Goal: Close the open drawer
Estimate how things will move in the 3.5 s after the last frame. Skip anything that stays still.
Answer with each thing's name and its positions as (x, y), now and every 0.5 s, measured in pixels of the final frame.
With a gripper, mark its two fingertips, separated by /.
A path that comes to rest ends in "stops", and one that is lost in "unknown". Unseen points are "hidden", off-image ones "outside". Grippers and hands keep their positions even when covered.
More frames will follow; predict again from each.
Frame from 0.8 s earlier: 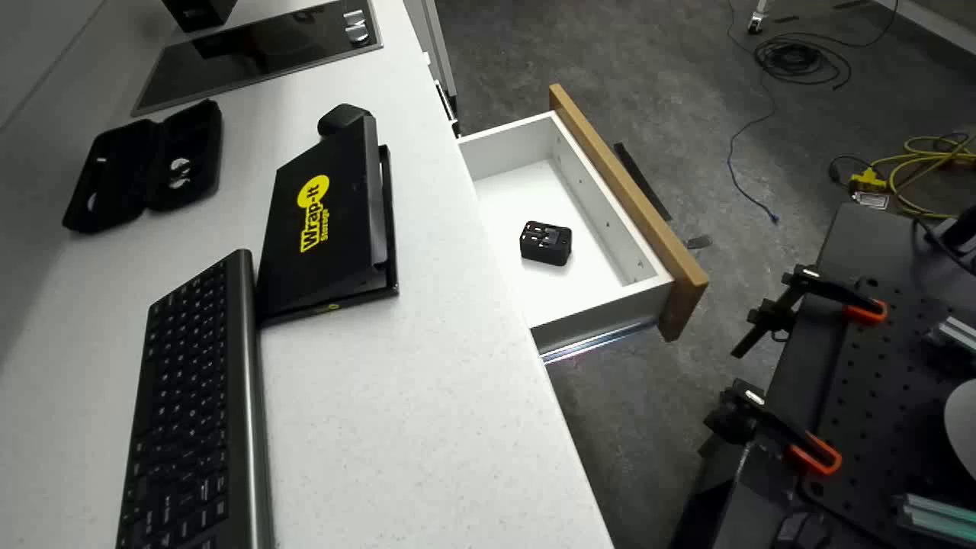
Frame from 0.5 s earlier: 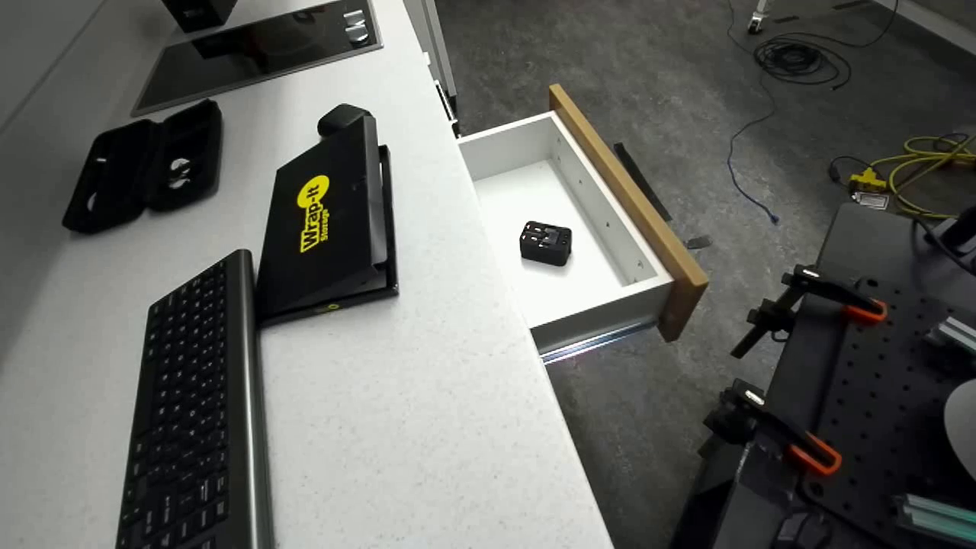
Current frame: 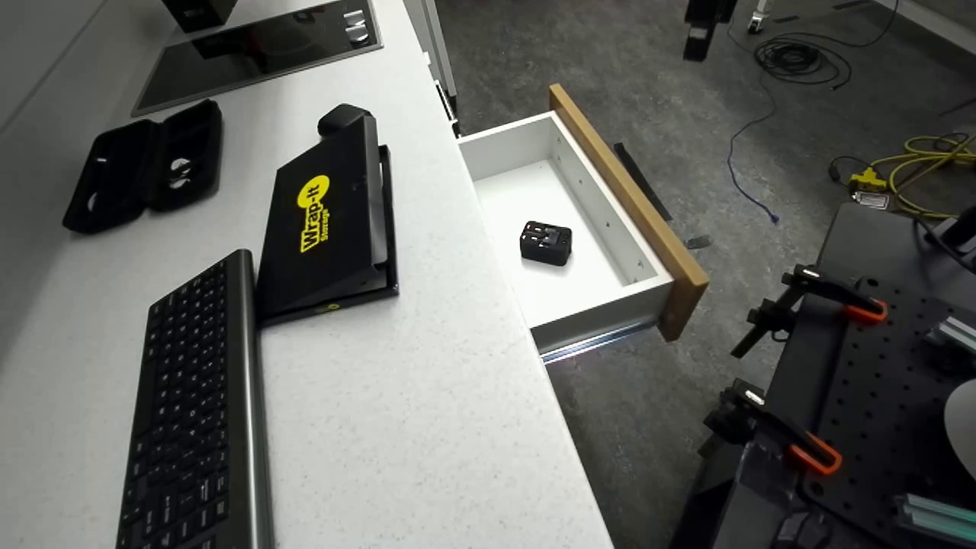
white drawer with wooden front: (570, 227) (570, 227) (570, 227) (570, 227) (570, 227) (541, 234) (479, 250) hidden
black travel adapter: (546, 242) (546, 242) (546, 242) (546, 242) (546, 242) (520, 250) hidden hidden
robot gripper: (694, 59)/(726, 20) (688, 134)/(722, 97) (682, 134)/(717, 98) (661, 147)/(706, 114) (633, 162)/(679, 130) (594, 172)/(629, 158) (535, 197)/(571, 178) (498, 217)/(533, 194)

